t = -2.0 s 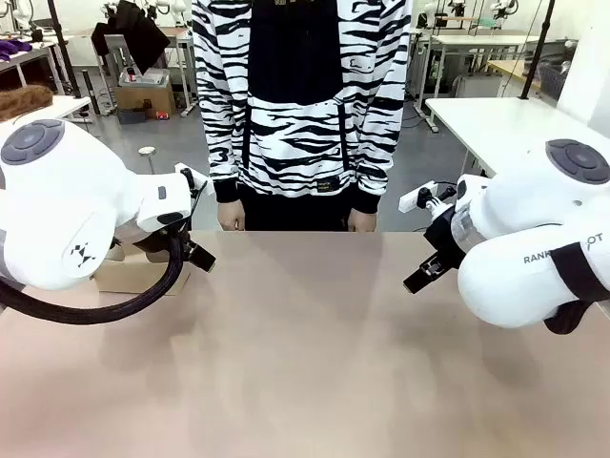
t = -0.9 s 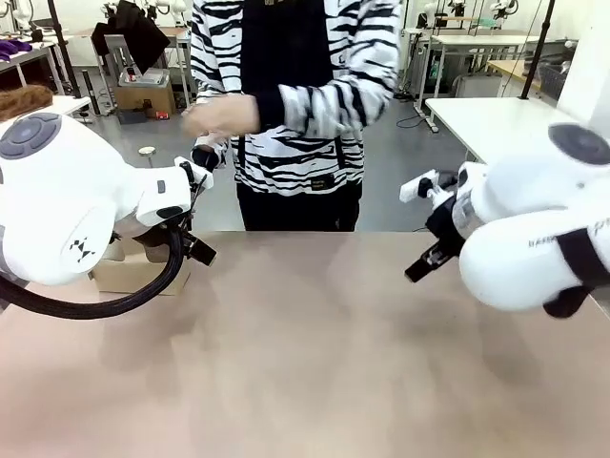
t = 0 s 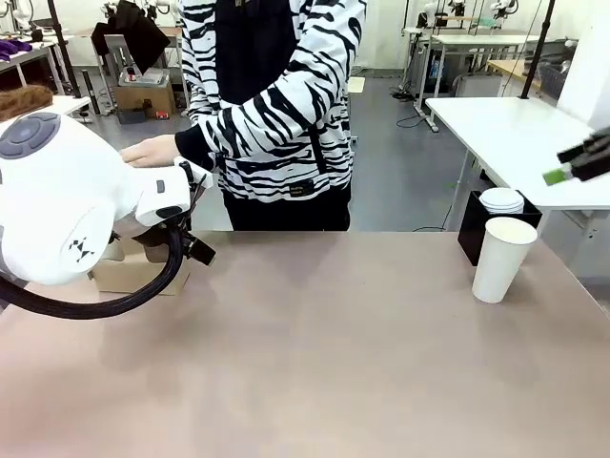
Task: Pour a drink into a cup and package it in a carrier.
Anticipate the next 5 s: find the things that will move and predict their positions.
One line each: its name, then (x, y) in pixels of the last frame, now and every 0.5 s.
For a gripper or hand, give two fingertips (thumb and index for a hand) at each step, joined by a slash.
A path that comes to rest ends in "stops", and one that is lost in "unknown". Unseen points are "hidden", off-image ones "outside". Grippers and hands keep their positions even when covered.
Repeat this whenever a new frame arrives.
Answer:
white paper cup: (501, 260) (501, 260) (501, 260) (501, 260) (501, 260) (501, 260) (501, 260) (501, 259) (498, 257) (497, 255) (498, 245)
glass French press: hidden hidden hidden hidden hidden hidden (196, 165) (209, 159) (230, 144) (244, 133) (242, 129)
hand on the left: outside outside outside outside outside outside (186, 120)/(178, 135) (200, 114)/(193, 130) (224, 102)/(217, 115) (238, 93)/(232, 106) (234, 91)/(229, 106)
hand on the right: (129, 163)/(116, 154) (133, 169)/(119, 162) (146, 177)/(131, 172) (156, 181)/(140, 178) (161, 161)/(147, 167) (167, 135)/(154, 151) (171, 104)/(160, 132) (187, 98)/(178, 124) (218, 91)/(208, 100) (242, 78)/(231, 86) (243, 73)/(232, 81)
robot's right gripper: (556, 157)/(541, 175) (563, 190)/(556, 207) (577, 197)/(571, 212) (583, 234)/(583, 254) (533, 257)/(529, 278) (531, 259)/(526, 280) (525, 251)/(517, 269) (507, 249)/(499, 267) (489, 247)/(481, 263) (487, 246)/(479, 260) (486, 234)/(479, 249)

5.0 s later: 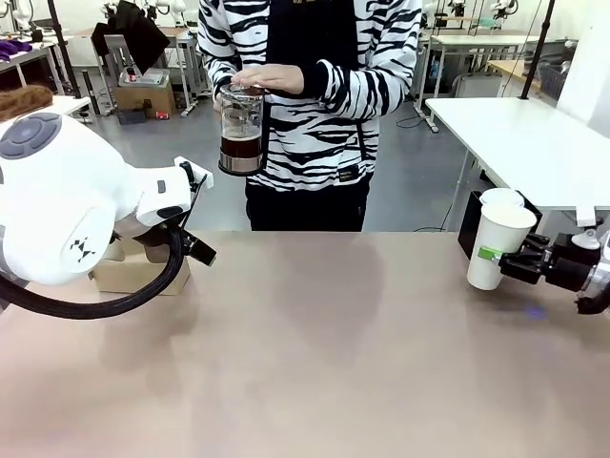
white paper cup: (498, 245) (403, 197) (367, 208) (346, 215) stops
glass French press: (242, 129) (251, 133) (272, 138) (293, 147) (306, 158) (305, 167) (305, 168) (308, 164) (311, 162) (309, 170) hidden
hand on the left: (234, 91)/(229, 106) (240, 94)/(234, 112) (257, 102)/(254, 118) (280, 114)/(275, 129) (303, 128)/(294, 141) (315, 136)/(303, 147) (323, 135)/(311, 145) (329, 131)/(318, 141) (336, 129)/(325, 139) (305, 140)/(297, 153) (261, 154)/(253, 166)
hand on the right: (243, 73)/(232, 81) (256, 75)/(245, 84) (272, 79)/(272, 91) (291, 88)/(303, 102) (312, 104)/(329, 122) (322, 117)/(338, 140) (326, 118)/(343, 145) (329, 118)/(347, 145) (332, 118)/(350, 146) (311, 114)/(326, 136) (265, 129)/(270, 145)
robot's right gripper: (486, 234)/(479, 249) (405, 191)/(396, 203) (342, 206)/(331, 215) stops

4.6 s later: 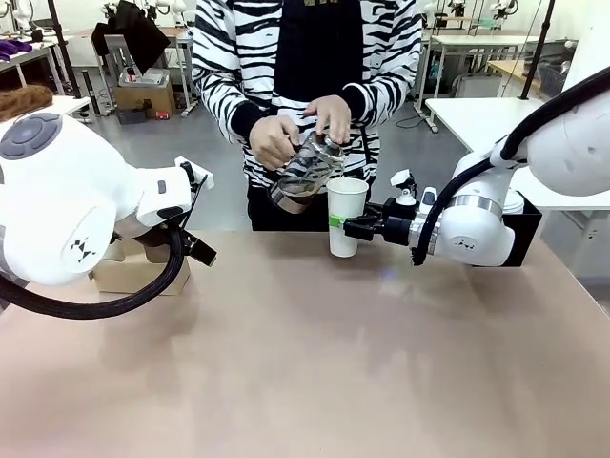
white plastic lid: (501, 198) (501, 198) (501, 198) (501, 198) (501, 198) (501, 198) (501, 198) (477, 188) (357, 156) (353, 176) (349, 190)
hand on the left: (297, 143)/(290, 156) (252, 157)/(244, 169) (206, 170)/(197, 181) (183, 187)/(175, 197) (210, 223)/(206, 233) (252, 230)/(247, 242) (285, 228)/(278, 239) (305, 225)/(305, 236) (313, 241)/(328, 254) (325, 246)/(331, 255) (330, 245)/(328, 253)
hand on the right: (306, 113)/(319, 134) (255, 134)/(258, 148) (204, 154)/(197, 163) (198, 173)/(188, 180) (303, 198)/(307, 210) (364, 194)/(370, 208) (494, 183)/(511, 201) (471, 182)/(489, 199) (343, 160)/(356, 172) (333, 180)/(347, 189) (333, 193)/(346, 202)

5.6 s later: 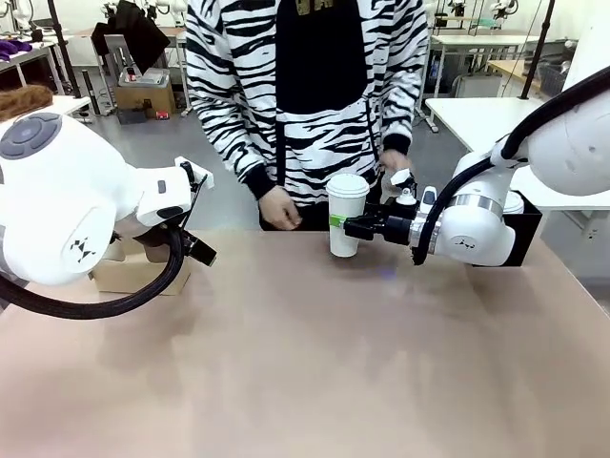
white paper cup: (346, 217) (346, 217) (353, 193) (369, 168) (390, 142) (412, 115) (417, 109) stops
glass French press: hidden hidden hidden hidden hidden (441, 138) (446, 127) (453, 113) hidden hidden hidden
white plastic lid: (348, 185) (348, 185) (355, 159) (373, 128) (397, 94) (421, 60) (426, 53) stops
hand on the left: (298, 219)/(294, 228) (234, 224)/(228, 231) (209, 202)/(201, 211) (245, 178)/(238, 189) (321, 152)/(318, 164) (397, 125)/(397, 139) outside outside outside outside outside
hand on the right: (381, 175)/(385, 193) (377, 206)/(382, 219) (371, 220)/(375, 229) (384, 198)/(390, 205) (410, 151)/(418, 158) (436, 105)/(446, 111) outside outside outside outside outside
robot's left gripper: (212, 261)/(179, 240) (212, 261)/(179, 240) (212, 261)/(179, 240) (212, 261)/(179, 240) (213, 261)/(180, 240) (213, 261)/(179, 240) (213, 261)/(179, 240) (197, 220)/(160, 204) (146, 154)/(103, 145) (150, 182)/(108, 177) (129, 197)/(124, 196)
robot's right gripper: (341, 210)/(330, 220) (341, 210)/(330, 220) (342, 206)/(331, 215) (369, 133)/(358, 140) (410, 94)/(400, 99) (404, 105)/(394, 110) stops

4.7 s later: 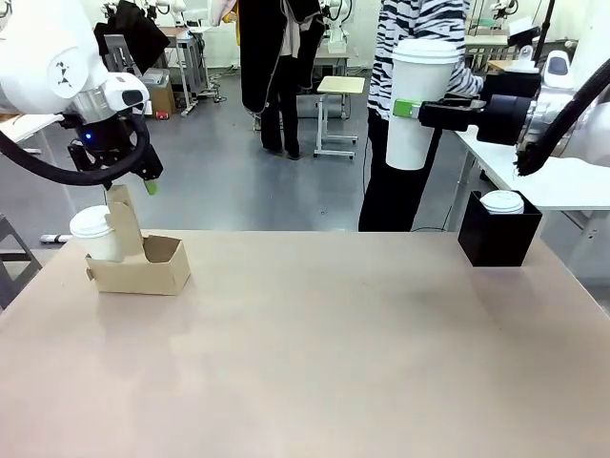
brown cardboard cup carrier: (136, 258) (138, 258) (131, 257) (130, 257) (146, 250) (164, 240) (206, 252) (259, 289) (284, 314) (289, 323) (289, 323)
white lidded paper cup: (102, 241) (105, 240) (100, 239) (97, 240) (107, 231) (119, 218) (162, 229) (223, 267) (252, 293) (257, 303) (257, 304)
hand on the right: outside outside outside outside outside outside outside (376, 141)/(379, 147) (369, 153)/(374, 157) (371, 167)/(376, 171) (371, 170)/(375, 177)
robot's left gripper: (150, 192)/(114, 188) (126, 198)/(120, 198) (124, 200)/(119, 199) (122, 200)/(121, 200) (123, 191)/(122, 191) (119, 151)/(118, 151) (195, 168)/(194, 168) (267, 223)/(266, 223) (286, 241)/(285, 241) (295, 258)/(294, 258) (310, 254)/(280, 253)

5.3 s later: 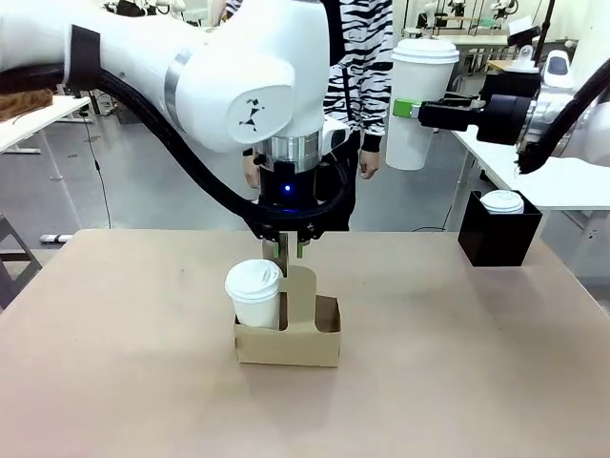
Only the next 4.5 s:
white paper cup: (417, 108) (380, 149) (345, 186) (334, 204) (333, 217) (322, 242) (318, 261) (315, 283) (317, 300) (319, 307)
white plastic lid: (426, 52) (384, 98) (348, 136) (338, 157) (336, 172) (325, 198) (321, 219) (318, 244) (321, 264) (322, 276)
hand on the left: (259, 182)/(255, 189) (252, 191)/(248, 199) (263, 202)/(261, 210) (266, 214)/(263, 223) (260, 228)/(255, 239) (255, 233)/(250, 243) (254, 229)/(250, 240) (274, 227)/(267, 236) (278, 226)/(272, 232) (278, 226)/(272, 232)
hand on the right: (362, 173)/(365, 179) (358, 179)/(363, 186) (371, 188)/(376, 196) (377, 195)/(382, 205) (373, 201)/(377, 212) (367, 210)/(372, 221) (368, 216)/(373, 226) (361, 218)/(368, 225) outside outside
robot's left gripper: (302, 255)/(285, 254) (286, 212)/(239, 210) (151, 163)/(112, 151) (118, 202)/(102, 180) (134, 201)/(117, 178) (104, 217)/(92, 192) (51, 256)/(56, 221) stops
robot's right gripper: (404, 101)/(394, 106) (367, 145)/(360, 151) (322, 179)/(327, 191) (316, 203)/(322, 221) (314, 207)/(321, 225) (301, 232)/(313, 250) (298, 250)/(312, 269) (294, 275)/(310, 294) (300, 291)/(320, 316) (307, 283)/(327, 312)

